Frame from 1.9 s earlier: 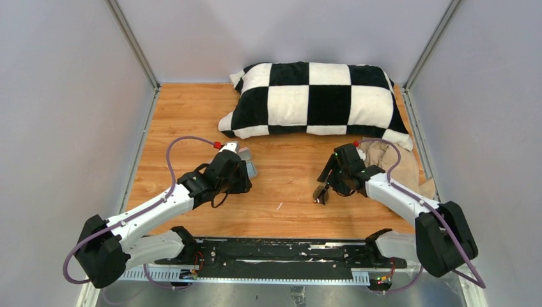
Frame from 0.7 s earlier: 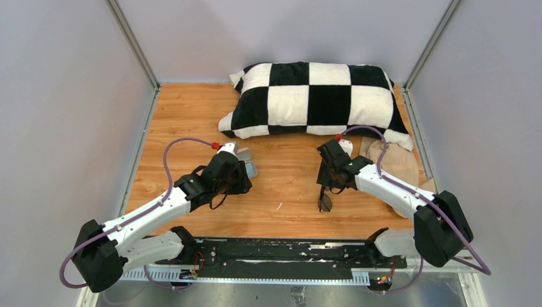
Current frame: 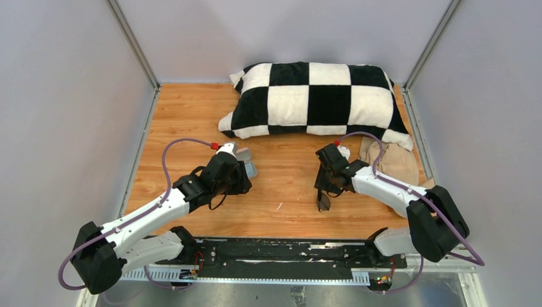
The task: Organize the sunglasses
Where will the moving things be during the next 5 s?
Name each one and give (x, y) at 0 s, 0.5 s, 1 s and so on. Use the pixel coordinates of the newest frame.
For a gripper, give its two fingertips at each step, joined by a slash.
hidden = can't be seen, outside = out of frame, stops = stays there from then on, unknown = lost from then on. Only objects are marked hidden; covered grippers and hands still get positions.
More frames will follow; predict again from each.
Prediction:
pink glasses case with blue lining: (233, 168) (233, 168) (233, 168) (233, 168) (233, 168) (233, 168) (233, 168) (233, 168) (235, 174) (238, 181) (238, 181)
robot's left gripper: (241, 184)/(251, 184) (241, 184)/(251, 184) (241, 184)/(251, 184) (241, 184)/(251, 184) (241, 186)/(251, 185) (238, 176)/(249, 176) (215, 149)/(226, 146) (197, 152)/(207, 148) (207, 173)/(218, 168) (208, 173)/(220, 169) (205, 170)/(217, 165)
robot's right gripper: (317, 186)/(326, 189) (315, 186)/(324, 189) (316, 188)/(322, 190) (315, 189)/(320, 190) (314, 187)/(318, 188) (316, 187)/(320, 188) (317, 186)/(320, 187) (316, 188)/(319, 188) (315, 189)/(319, 189) (314, 191)/(318, 191) (306, 188)/(309, 189)

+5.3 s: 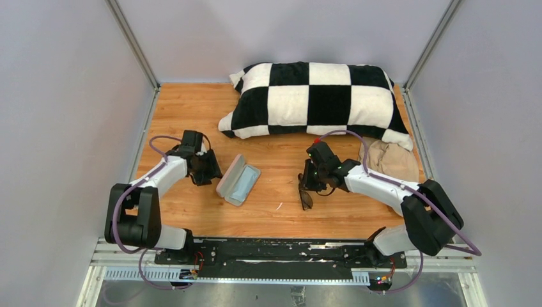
dark sunglasses: (305, 193) (300, 191) (285, 189) (273, 188) (267, 188) (264, 187) (259, 187) (257, 187) stops
pink glasses case with blue lining: (238, 181) (250, 185) stops
robot's left gripper: (212, 182)/(223, 177) (229, 186)/(239, 181) (210, 181)/(221, 175) (211, 185)/(221, 179) (219, 186)/(229, 180) (221, 186)/(231, 180) (222, 186)/(232, 181) (222, 186)/(232, 181) (223, 188)/(233, 182) (222, 189)/(232, 184) (215, 180)/(226, 175)
robot's right gripper: (300, 187)/(303, 188) (296, 187)/(299, 187) (279, 183)/(282, 183) (268, 183)/(271, 183) (261, 182)/(264, 182) (259, 181)/(262, 181) (255, 183)/(258, 183) (253, 183)/(256, 184) (253, 182)/(256, 183) (250, 182)/(258, 185) (256, 173)/(264, 174)

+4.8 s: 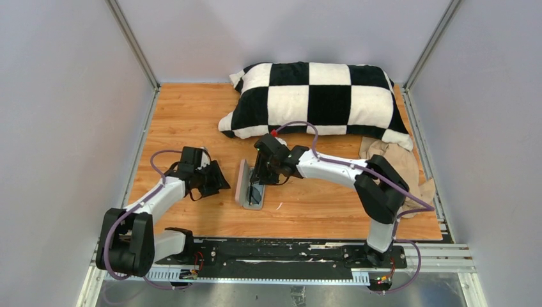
robot's left gripper: (219, 191)/(230, 186) (221, 174)/(234, 171) (229, 179)/(238, 177) (235, 180)/(239, 178) (240, 179)/(243, 178) (253, 182)/(256, 182) (251, 179)/(255, 179) (243, 177)/(252, 176) (239, 184)/(248, 183) stops
robot's right gripper: (251, 180)/(259, 183) (277, 185)/(284, 186) (270, 185)/(273, 186) (264, 185)/(267, 187) (264, 188)/(264, 189) (263, 188)/(264, 188) (264, 187)/(265, 187) (266, 179)/(273, 181) (259, 182)/(261, 182) (263, 186)/(264, 186) (268, 190)/(270, 190)

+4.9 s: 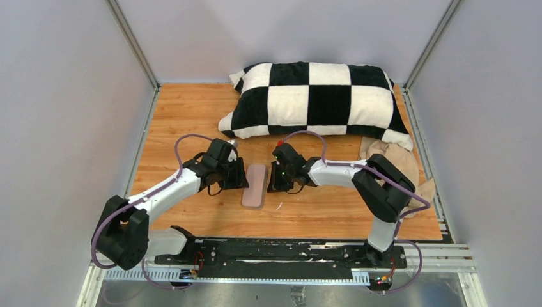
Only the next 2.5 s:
robot's left gripper: (239, 187)/(249, 186) (244, 184)/(253, 184) (259, 184)/(261, 184) (260, 183)/(264, 183) (249, 168)/(256, 168) (210, 155)/(223, 155)
robot's right gripper: (268, 190)/(270, 191) (272, 184)/(275, 184) (288, 183)/(291, 184) (289, 183)/(292, 183) (293, 175)/(305, 175) (343, 151)/(368, 152)

